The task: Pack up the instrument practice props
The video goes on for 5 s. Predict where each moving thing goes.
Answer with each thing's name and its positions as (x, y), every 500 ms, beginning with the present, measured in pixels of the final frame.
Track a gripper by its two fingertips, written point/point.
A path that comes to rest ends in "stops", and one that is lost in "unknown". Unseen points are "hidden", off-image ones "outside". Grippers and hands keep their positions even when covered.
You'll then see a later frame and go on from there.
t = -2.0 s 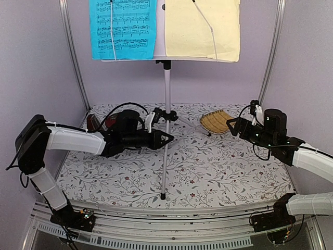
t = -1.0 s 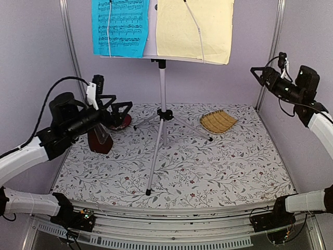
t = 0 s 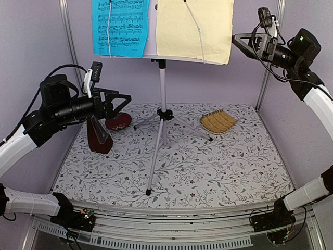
yellow music sheet: (195, 29) (195, 29) (195, 29) (195, 29) (195, 29) (195, 28) (194, 29) (237, 23) (263, 32) (250, 84) (258, 111)
robot's left gripper: (119, 93)/(130, 98) (119, 91)/(130, 96) (145, 49)/(153, 51) (181, 28)/(190, 26) (186, 16)/(193, 12) (193, 17)/(197, 15) (198, 15)/(198, 15) (197, 16)/(197, 16) (192, 24)/(200, 23) (180, 45)/(186, 46) (161, 82)/(165, 92)
robot's right gripper: (235, 37)/(230, 38) (230, 34)/(227, 35) (219, 20)/(218, 21) (212, 16)/(212, 16) (211, 15)/(211, 15) (211, 15)/(211, 15) (210, 16)/(210, 16) (237, 18)/(237, 18) (285, 26)/(286, 26) (255, 99)/(255, 99) (262, 121)/(262, 121)

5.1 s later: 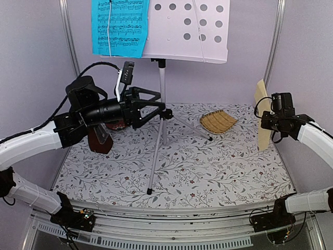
white music stand: (163, 81) (163, 81) (163, 81) (163, 81) (163, 81) (160, 80) (154, 78) (155, 77) (158, 76) (161, 75) (161, 75)
yellow music sheet: (263, 115) (259, 143) (253, 157) (249, 158) stops
blue music sheet: (120, 26) (120, 26) (120, 26) (120, 26) (120, 26) (118, 26) (111, 26) (112, 27) (116, 27) (119, 27) (120, 27)
robot's left gripper: (159, 95)/(164, 105) (150, 113)/(157, 119) (146, 113)/(154, 117) (147, 126)/(156, 129) (154, 137)/(162, 137) (164, 132)/(165, 132) (156, 130)/(157, 130) (166, 125)/(168, 124) (157, 124)/(171, 119) (123, 104)/(134, 103) (100, 85)/(106, 84)
robot's right gripper: (268, 120)/(269, 120) (256, 136)/(257, 136) (238, 155)/(239, 154) (227, 143)/(244, 140) (225, 126)/(241, 126) (228, 119)/(243, 120) (228, 118)/(243, 120) (231, 118)/(246, 120) (231, 113)/(244, 114) (202, 84)/(207, 81) (160, 47)/(166, 47)

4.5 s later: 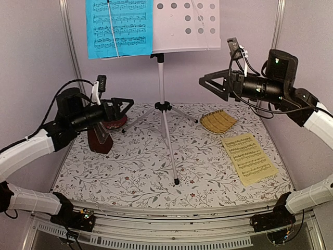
white music stand: (161, 75) (161, 75) (161, 75) (161, 75) (161, 75) (166, 77) (173, 79) (180, 80) stops
blue music sheet: (120, 27) (120, 27) (120, 27) (120, 27) (120, 27) (125, 28) (133, 30) (144, 31) (144, 31) (142, 30) (140, 30)
robot's left gripper: (122, 102)/(133, 102) (99, 85)/(105, 83) (101, 87)/(106, 86) (148, 126)/(153, 124) (163, 120)/(167, 118) (169, 117)/(170, 117) (181, 124)/(183, 123) (176, 127)/(187, 123) (141, 102)/(152, 100) (110, 75)/(118, 74) (109, 32)/(110, 30)
robot's right gripper: (199, 81)/(204, 78) (158, 46)/(164, 46) (151, 40)/(158, 42) (148, 52)/(157, 51) (172, 46)/(181, 44) (172, 58)/(182, 55) (187, 57)/(197, 53) (184, 47)/(196, 46) (173, 42)/(185, 43) (168, 42)/(175, 44) (169, 39)/(170, 39)

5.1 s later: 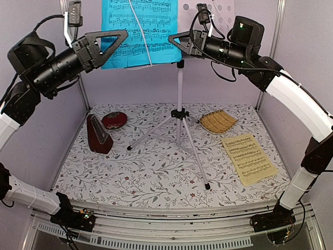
blue music sheet: (140, 30) (142, 31) (143, 31) (146, 31) (181, 25) (209, 43) (216, 85) (216, 132) (235, 143) (245, 147) (243, 152)
robot's left gripper: (123, 34)/(127, 32) (133, 30)/(142, 26) (139, 24)/(146, 21) (140, 20)/(140, 20) (139, 21)/(139, 21) (133, 26)/(142, 22) (141, 53)/(153, 59) (147, 93)/(156, 104) (158, 124)/(168, 132) (167, 136)/(176, 141) (181, 146)/(192, 146)
robot's right gripper: (169, 38)/(170, 39) (173, 43)/(173, 43) (176, 40)/(176, 40) (178, 40)/(178, 40) (209, 30)/(210, 30) (249, 50)/(249, 50) (240, 106)/(240, 106) (240, 144)/(240, 144) (253, 156)/(253, 156) (260, 161)/(261, 163) (264, 149)/(274, 163)

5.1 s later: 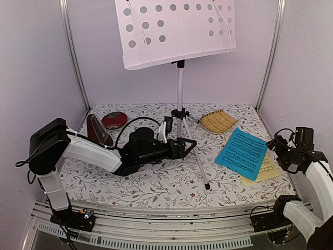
white music stand: (180, 80) (180, 80) (179, 80) (175, 85) (173, 85) (173, 84) stops
robot's left gripper: (185, 144)/(196, 143) (190, 143)/(200, 140) (197, 144)/(198, 144) (180, 157)/(181, 157) (172, 151)/(177, 158) (169, 149)/(176, 154) (171, 149)/(175, 152) (169, 149)/(173, 151) (165, 147)/(173, 151) stops
robot's right gripper: (267, 143)/(277, 158) (266, 134)/(275, 145) (251, 133)/(260, 141) (224, 127)/(232, 133) (188, 118)/(195, 123) (180, 119)/(184, 123) (179, 121)/(181, 123) (179, 121)/(180, 121) (178, 119)/(181, 122) (176, 121)/(179, 125) (176, 122)/(176, 122)

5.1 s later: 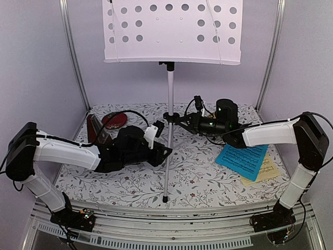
robot's right gripper: (176, 122)/(177, 122) (176, 120)/(178, 121) (180, 121)/(181, 120) (179, 118)/(180, 117) (187, 116)/(198, 100) (183, 115)/(192, 117) (179, 117)/(183, 127) (178, 115)/(180, 122) (178, 117)/(179, 121) (178, 119)/(179, 120) (181, 120)/(183, 119)

